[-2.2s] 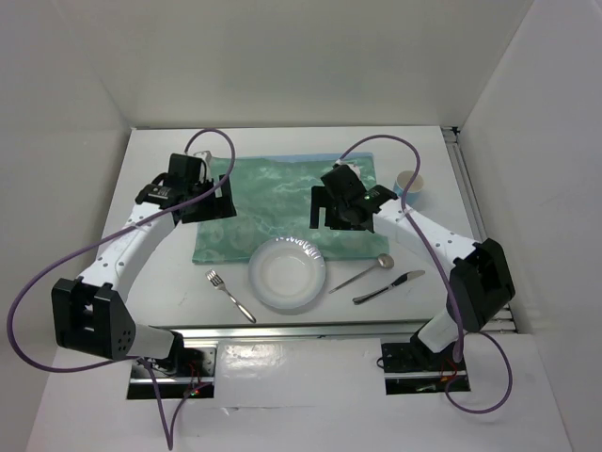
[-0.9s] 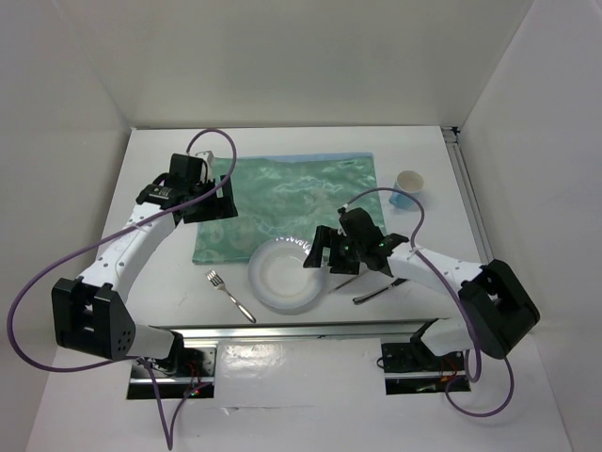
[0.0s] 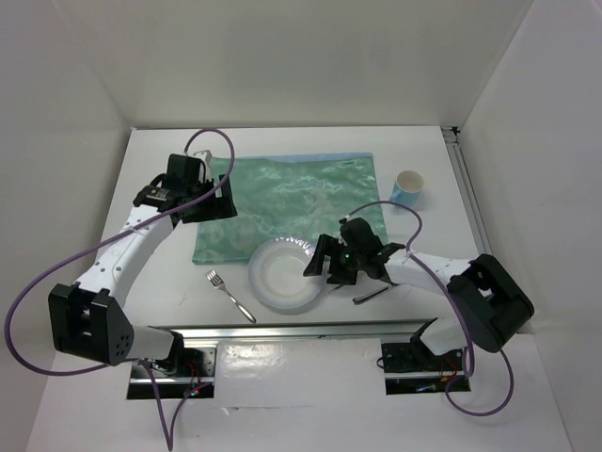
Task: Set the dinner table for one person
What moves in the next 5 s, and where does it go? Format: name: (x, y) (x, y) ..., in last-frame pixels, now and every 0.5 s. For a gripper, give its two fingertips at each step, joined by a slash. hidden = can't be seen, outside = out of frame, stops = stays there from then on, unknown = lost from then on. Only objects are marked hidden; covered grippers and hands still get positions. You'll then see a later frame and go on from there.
white plate: (287, 274) (287, 274) (287, 274) (286, 274) (287, 273) (289, 268) (283, 256) (278, 245) (275, 224) (277, 207) (284, 200)
robot's left gripper: (205, 216)/(236, 212) (205, 216)/(236, 212) (206, 218)/(236, 214) (205, 217)/(236, 213) (204, 216)/(235, 212) (203, 217)/(234, 212) (199, 216)/(231, 211) (195, 213)/(227, 207) (194, 214)/(227, 207) (192, 215)/(225, 207) (189, 219)/(222, 209)
robot's right gripper: (305, 272)/(328, 279) (302, 271)/(320, 279) (303, 273)/(316, 278) (309, 274)/(316, 278) (311, 270)/(315, 272) (310, 263)/(315, 264) (307, 249)/(311, 250) (302, 238)/(306, 239) (303, 218)/(308, 219) (301, 200)/(305, 202) (307, 199)/(310, 202)

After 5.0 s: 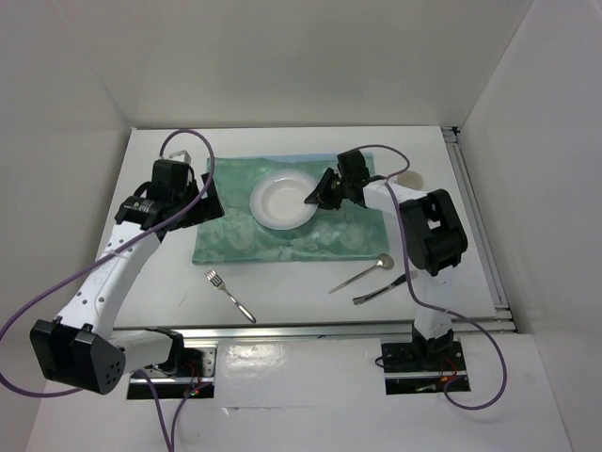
blue mug: (407, 189) (407, 189) (407, 189) (407, 190) (407, 190) (407, 190) (390, 175) (367, 162) (358, 158) stops
robot's left gripper: (189, 219)/(222, 209) (189, 220)/(222, 210) (187, 212)/(220, 202) (191, 213)/(224, 203) (192, 214)/(224, 206) (192, 214)/(224, 206) (193, 220)/(226, 211) (193, 239)/(224, 227) (196, 262)/(226, 246) (202, 277)/(230, 258) (215, 292)/(236, 276)
robot's right gripper: (307, 199)/(310, 202) (297, 185)/(317, 200) (339, 148)/(365, 162) (418, 177)/(436, 195) (412, 189)/(426, 202) (420, 194)/(422, 196) (385, 144)/(387, 146) (371, 157)/(373, 158) (369, 158)/(371, 159) (356, 152)/(380, 162) (370, 110)/(398, 124)

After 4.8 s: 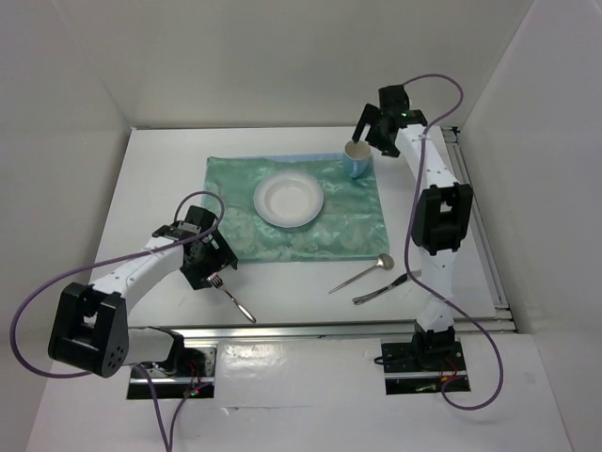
metal fork: (230, 296) (237, 296) (227, 265) (229, 220) (234, 215) stops
metal spoon: (363, 273) (363, 273) (363, 273) (363, 273) (363, 273) (364, 274) (363, 270) (351, 230) (351, 224) stops
robot's left gripper: (209, 285)/(234, 266) (226, 294)/(240, 282) (224, 259)/(224, 259) (229, 209)/(229, 209) (234, 209)/(234, 209) (222, 209)/(244, 210) (209, 187)/(234, 185) (210, 193)/(236, 191) (208, 200)/(234, 198) (211, 200)/(236, 198) (214, 200)/(239, 198)
robot's right gripper: (357, 140)/(383, 152) (381, 95)/(409, 110) (375, 129)/(402, 142) (370, 209)/(399, 222) (357, 268)/(377, 279) (354, 269)/(368, 278) (370, 272)/(370, 272) (353, 228)/(353, 228) (352, 215)/(352, 215) (345, 213)/(366, 215) (373, 257)/(393, 271)

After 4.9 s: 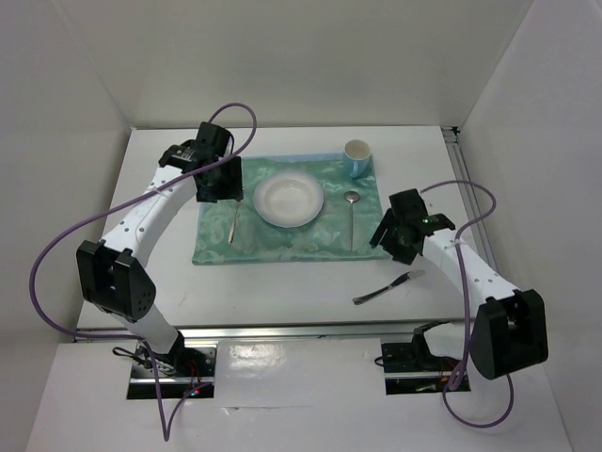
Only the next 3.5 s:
metal knife: (388, 287) (389, 288) (389, 289) (385, 262) (377, 229) (372, 223) (367, 217) (364, 214)
robot's right gripper: (374, 245)/(395, 258) (370, 274)/(390, 291) (375, 287)/(387, 298) (384, 281)/(388, 284) (367, 226)/(372, 227) (360, 218)/(367, 218) (367, 201)/(398, 208) unknown

